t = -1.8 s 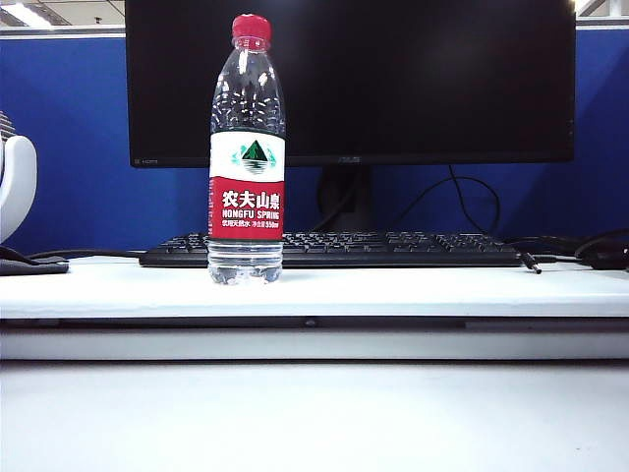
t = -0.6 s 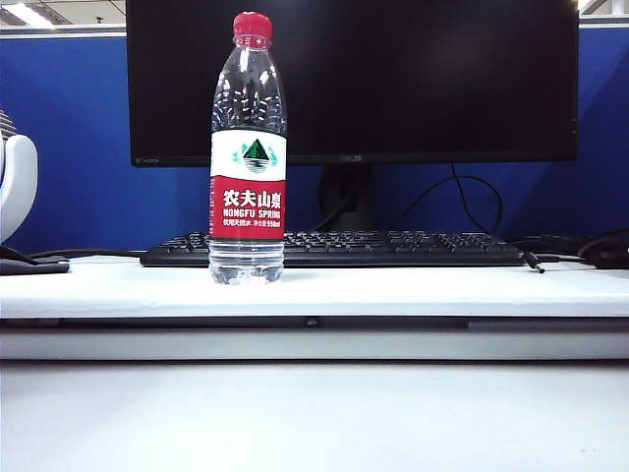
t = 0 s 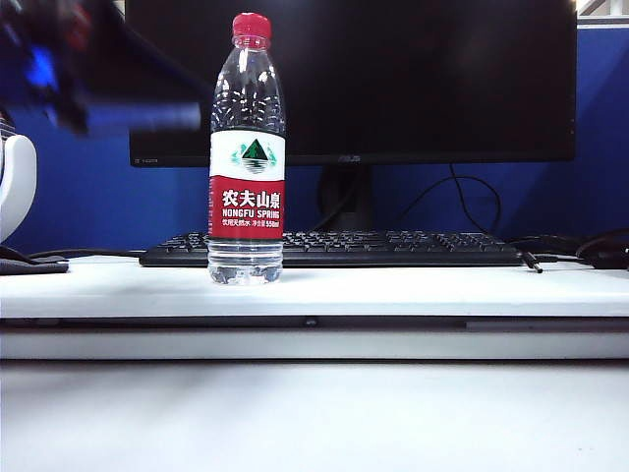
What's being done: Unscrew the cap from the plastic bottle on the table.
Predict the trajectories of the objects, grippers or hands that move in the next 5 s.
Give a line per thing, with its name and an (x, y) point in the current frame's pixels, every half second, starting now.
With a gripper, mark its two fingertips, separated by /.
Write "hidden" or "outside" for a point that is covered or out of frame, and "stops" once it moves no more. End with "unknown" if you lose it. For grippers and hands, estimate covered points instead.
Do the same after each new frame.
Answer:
clear plastic bottle with red and white label: (248, 153) (248, 153) (252, 153) (259, 152) (263, 151) (275, 149) (281, 147) (283, 148) (290, 148) (299, 143) (302, 142)
red bottle cap: (252, 27) (252, 27) (255, 26) (263, 24) (267, 23) (278, 17) (285, 15) (287, 15) (293, 15) (308, 5) (313, 3)
robot's left gripper: (195, 112)/(210, 96) (178, 164)/(230, 164) (204, 174)/(256, 163) (247, 186)/(296, 172) (251, 181)/(292, 170) (268, 180)/(306, 167) (272, 173)/(320, 156) (310, 192)/(358, 176) (320, 192)/(350, 183) (326, 188)/(353, 184) (331, 187)/(358, 187)
robot's right gripper: outside outside outside outside outside outside/(354, 1) outside/(364, 7) outside/(364, 7) outside/(369, 7) outside/(370, 9) outside/(369, 18)

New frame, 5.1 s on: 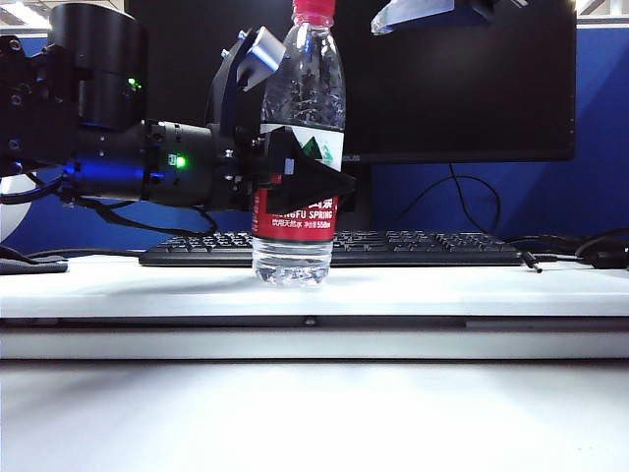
clear plastic bottle with red and white label: (302, 143) (297, 147) (294, 150) (297, 150) (300, 149) (301, 148) (298, 150) (303, 149) (314, 144) stops
red bottle cap: (313, 3) (302, 14) (296, 20) (299, 19) (303, 17) (304, 17) (301, 20) (312, 18) (321, 7) stops
robot's left gripper: (331, 187)/(358, 187) (317, 194)/(358, 194) (315, 192)/(349, 193) (319, 191)/(350, 192) (325, 191)/(358, 191) (325, 191)/(358, 190) (325, 191)/(358, 190) (326, 191)/(358, 191) (342, 188)/(371, 187) stops
robot's right gripper: outside/(369, 18) outside/(369, 24) outside/(370, 26) outside/(372, 26) outside/(359, 16) (263, 5)/(323, 27) (274, 12)/(309, 26) (282, 13)/(310, 34) outside/(321, 18) (316, 5)/(345, 51) outside

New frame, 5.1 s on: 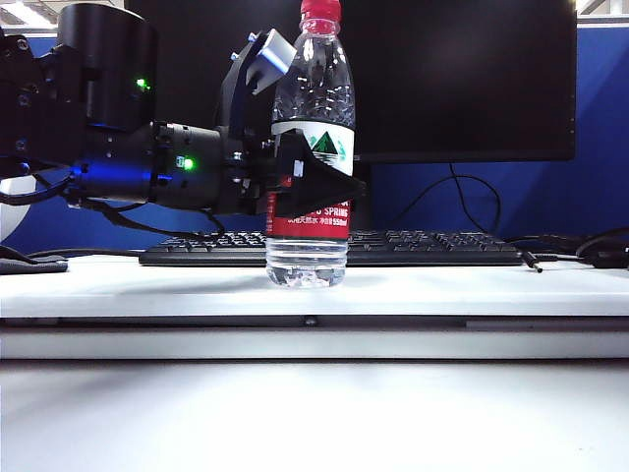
robot's left gripper: (340, 189)/(370, 188) (345, 188)/(375, 186) (345, 188)/(375, 186) (346, 189)/(375, 185) (352, 189)/(379, 184) (358, 187)/(384, 184) (350, 187)/(379, 186) (341, 187)/(372, 188) stops
robot's right gripper: outside outside (298, 5)/(337, 14) (293, 15)/(326, 26) (299, 7)/(321, 28) outside/(323, 19) (333, 8)/(367, 43) outside (284, 2)/(343, 23) (288, 1)/(325, 17) (286, 9)/(316, 24)

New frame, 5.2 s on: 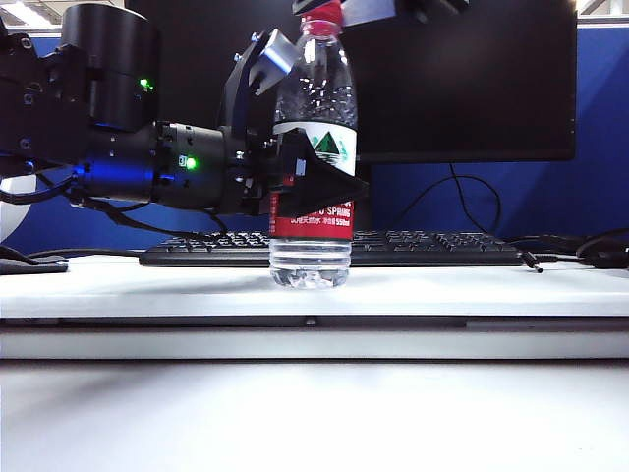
clear plastic bottle with red and white label: (316, 145) (327, 142) (330, 138) (324, 138) (319, 140) (319, 140) (319, 140) (317, 143) (320, 143) stops
red bottle cap: (321, 9) (343, 4) (335, 0) (329, 0) (325, 3) (325, 3) (325, 3) (322, 10) (330, 8) (343, 2) hidden
robot's left gripper: (347, 188)/(376, 186) (355, 185)/(384, 183) (364, 185)/(393, 182) (348, 183)/(380, 182) (347, 183)/(380, 182) (348, 183)/(380, 182) (348, 183)/(380, 182) (346, 188)/(379, 186) (349, 186)/(381, 185) (352, 185)/(384, 184) (352, 179)/(383, 178)
robot's right gripper: (296, 9)/(323, 27) outside/(326, 12) outside/(319, 5) outside outside outside/(341, 3) outside/(331, 6) (300, 7)/(330, 20) outside/(332, 20) outside/(331, 10) outside

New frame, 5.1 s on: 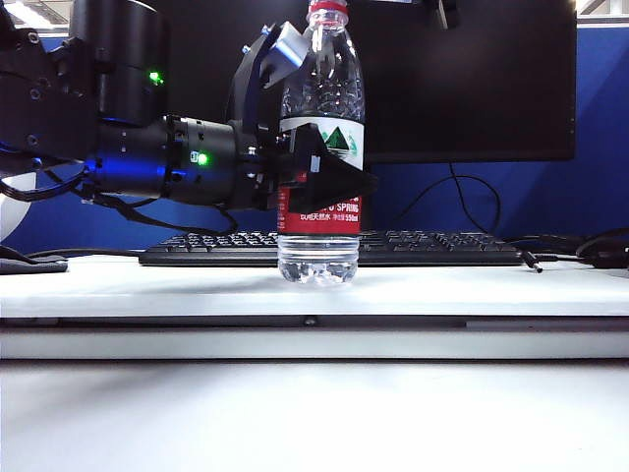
clear plastic bottle with red and white label: (322, 139) (322, 139) (321, 139) (318, 141) (319, 144) (324, 147) (333, 149) stops
red bottle cap: hidden hidden (439, 134) (463, 236) (458, 256) (455, 270) stops
robot's left gripper: (351, 181)/(383, 179) (351, 182)/(383, 180) (351, 182)/(383, 181) (345, 183)/(378, 183) (343, 178)/(377, 177) (348, 195)/(382, 195) (358, 193)/(393, 192) (348, 192)/(406, 190) (339, 118)/(395, 100) (313, 6)/outside outside
robot's right gripper: outside outside/(351, 5) (412, 156)/(443, 165) (428, 238)/(470, 243) (427, 213)/(469, 220) (479, 3)/(523, 19) outside outside outside outside outside

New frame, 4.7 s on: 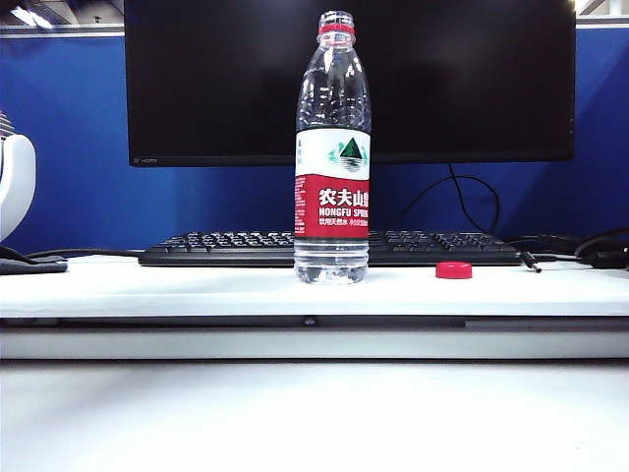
robot's right gripper: outside outside outside outside outside/(616, 2) (610, 118)/(614, 120) (612, 135)/(616, 137) stops

